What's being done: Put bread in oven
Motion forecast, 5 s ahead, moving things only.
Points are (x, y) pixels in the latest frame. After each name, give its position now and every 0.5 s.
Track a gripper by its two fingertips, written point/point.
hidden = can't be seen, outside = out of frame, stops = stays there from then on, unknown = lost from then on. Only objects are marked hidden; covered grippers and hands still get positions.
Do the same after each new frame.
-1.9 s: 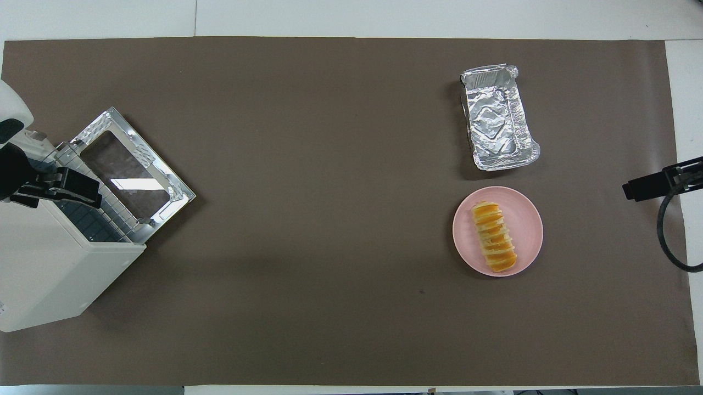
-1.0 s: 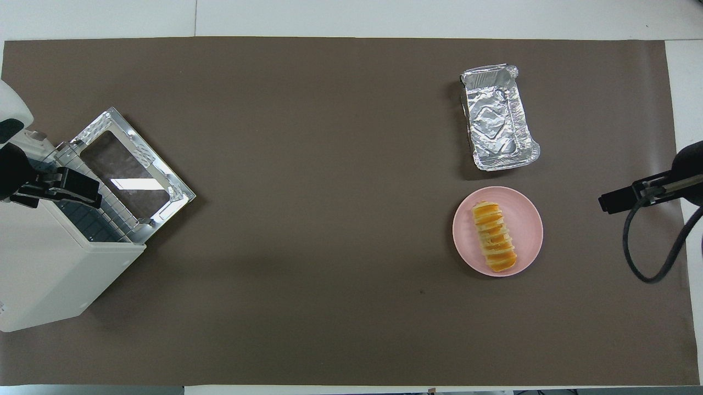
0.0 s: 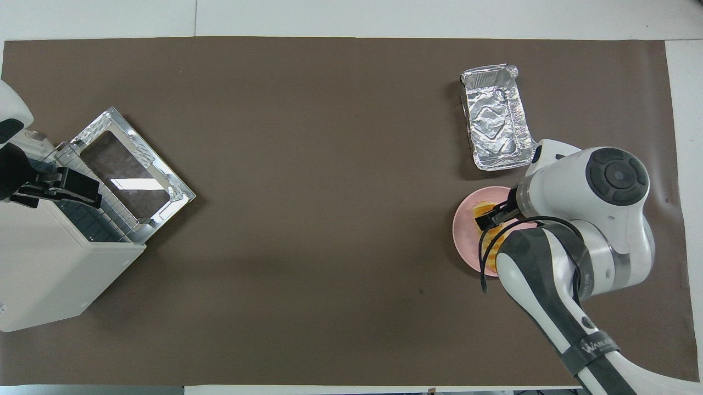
golden ridged bread: (495, 236) (495, 236) (495, 236) (495, 234) (503, 208) (502, 155) (498, 116) (495, 107) (491, 111) stops
robot's right gripper: (523, 199)/(486, 219) (511, 207)/(479, 228) (506, 209)/(478, 230) (495, 215)/(485, 223) (502, 198)/(497, 201) (507, 134)/(501, 137) (497, 99)/(492, 101) (498, 93)/(493, 95) (495, 98)/(484, 101) (514, 96)/(479, 107) (534, 92)/(498, 105)

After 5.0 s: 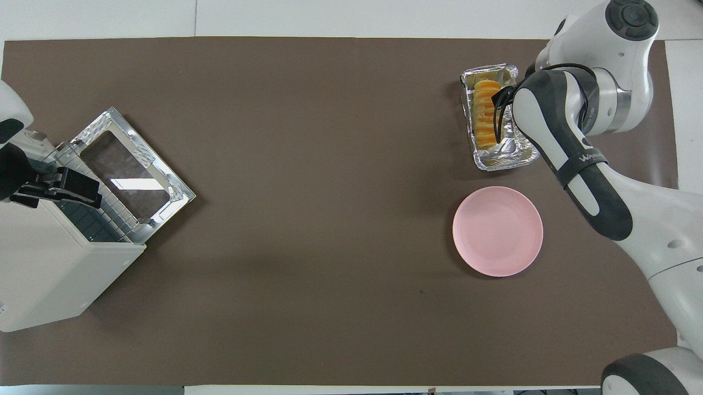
golden ridged bread: (489, 113) (489, 113) (491, 113) (483, 114) (428, 118) (324, 153) (309, 185) (314, 195) stops
aluminium foil tray: (498, 117) (498, 117) (499, 118) (492, 118) (437, 122) (326, 158) (310, 190) (315, 200) stops
robot's left gripper: (94, 199)/(35, 200) (94, 199)/(35, 200) (94, 199)/(35, 200) (94, 199)/(35, 200) (94, 199)/(35, 200) (94, 199)/(35, 200) (94, 199)/(35, 200) (98, 200)/(39, 199) (131, 183)/(74, 185) (279, 164)/(232, 175) (358, 188)/(320, 199)
robot's right gripper: (536, 92)/(499, 105) (542, 98)/(511, 110) (524, 106)/(519, 107) (520, 110)/(519, 110) (454, 111)/(453, 111) (353, 149)/(352, 149) (339, 181)/(338, 181) (347, 185)/(329, 188) (374, 171)/(335, 175) (447, 137)/(406, 135) (501, 123)/(459, 125)

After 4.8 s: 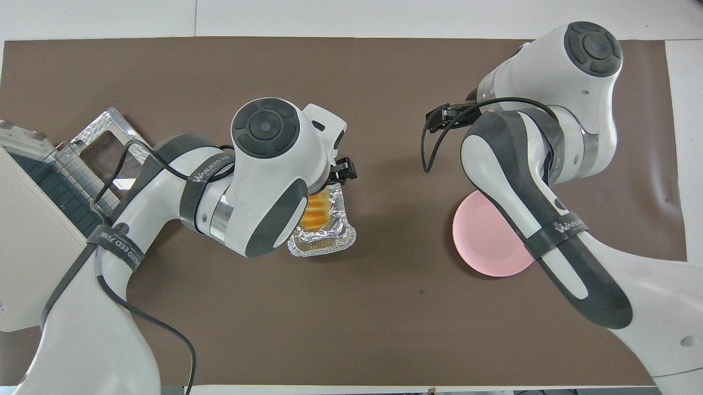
golden ridged bread: (314, 195) hidden hidden (286, 191) (168, 170) (117, 171) (89, 177) (79, 187) (75, 195) stops
aluminium foil tray: (315, 200) (315, 200) (302, 198) (288, 196) (169, 173) (116, 173) (88, 179) (77, 185) (73, 190) stops
robot's left gripper: (336, 176)/(293, 187) (357, 196)/(331, 204) (339, 194)/(337, 195) (302, 171)/(302, 172) (177, 138)/(176, 139) (133, 147)/(132, 148) (108, 151)/(108, 151) (94, 165)/(94, 166) (91, 175)/(91, 175) (99, 163)/(76, 177) (88, 132)/(44, 158)
robot's right gripper: (475, 126)/(434, 128) (551, 124)/(506, 129) (635, 145)/(581, 156) (678, 184)/(618, 196) (688, 171)/(627, 181) outside/(647, 180) outside/(649, 184) outside/(647, 184) stops

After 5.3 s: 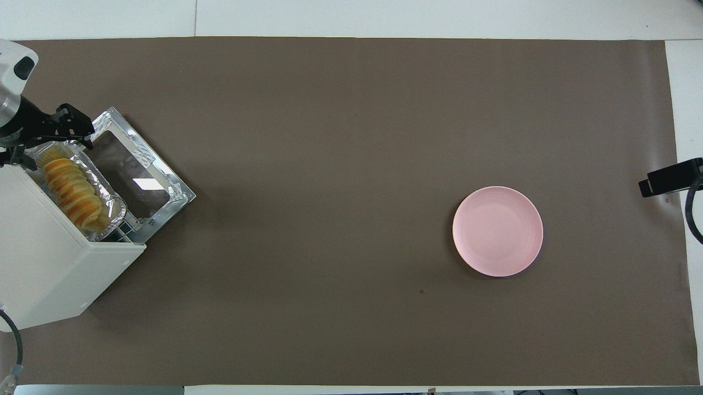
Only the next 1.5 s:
robot's left gripper: (79, 152)/(23, 167) (56, 207)/outside (85, 212)/(27, 204) (90, 203)/(32, 196)

